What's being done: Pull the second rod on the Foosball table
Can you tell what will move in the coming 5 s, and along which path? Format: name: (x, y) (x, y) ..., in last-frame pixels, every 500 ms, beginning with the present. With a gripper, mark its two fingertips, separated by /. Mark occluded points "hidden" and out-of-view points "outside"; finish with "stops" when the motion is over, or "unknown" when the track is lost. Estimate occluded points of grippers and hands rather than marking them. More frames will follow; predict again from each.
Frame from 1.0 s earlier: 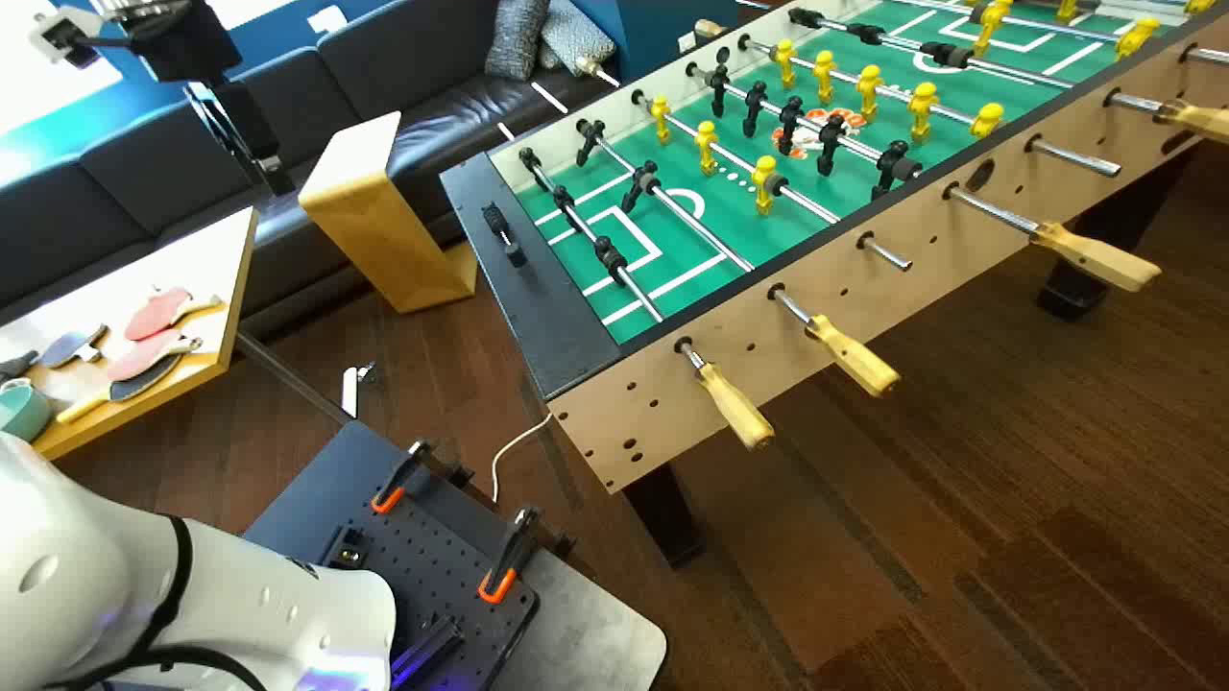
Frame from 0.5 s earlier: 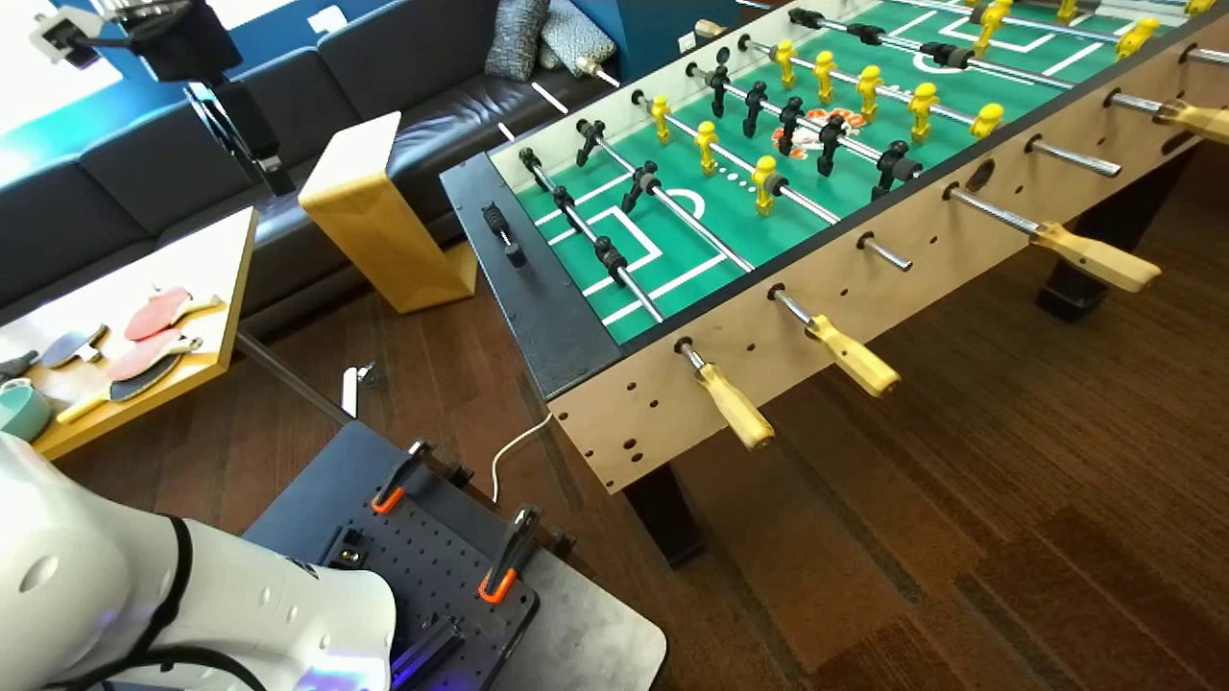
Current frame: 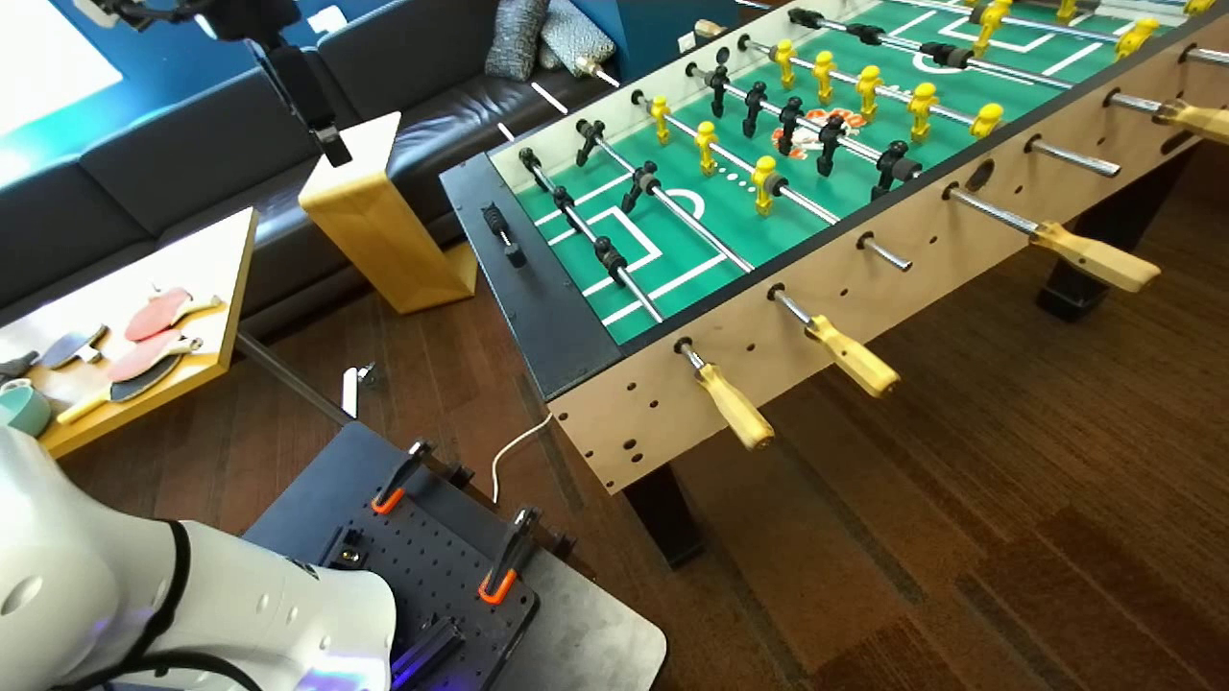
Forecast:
gripper: (343, 161)/(322, 143) (479, 141)/(468, 101) (544, 163)/(551, 109) (558, 160)/(576, 100) (678, 208)/(719, 137) (753, 266)/(815, 205) (758, 288)/(818, 231) (758, 299)/(818, 244) (785, 336)/(845, 288) (805, 349)/(862, 306) (815, 358)/(870, 317)

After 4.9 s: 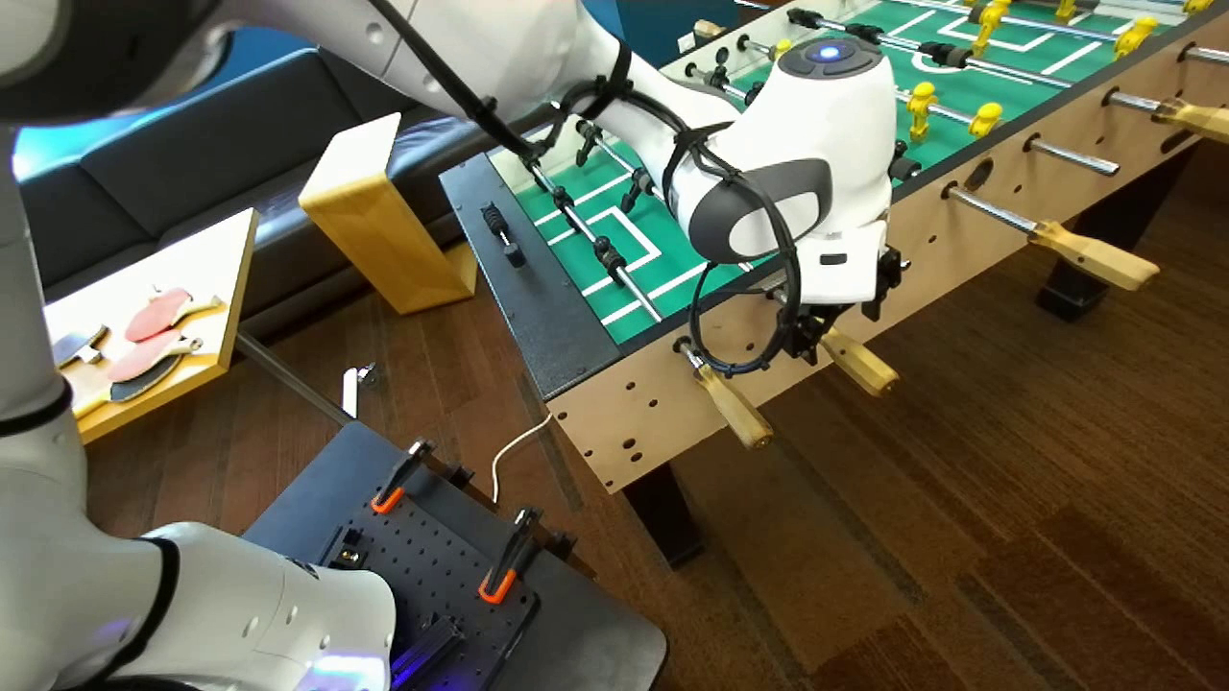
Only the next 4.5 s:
foosball rod with wooden handle: (730, 251) (730, 251) (730, 251) (738, 258) (746, 264) (771, 286) (808, 318) (845, 348) (871, 370) (887, 383)
gripper: (815, 357)/(870, 315) (816, 361)/(870, 319) (811, 357)/(861, 318) (822, 352)/(842, 336) (830, 358)/(849, 344) (876, 396)/(899, 382) (913, 429)/(938, 415) (950, 462)/(977, 447) (1017, 522)/(1047, 505) (1038, 537)/(1089, 514)

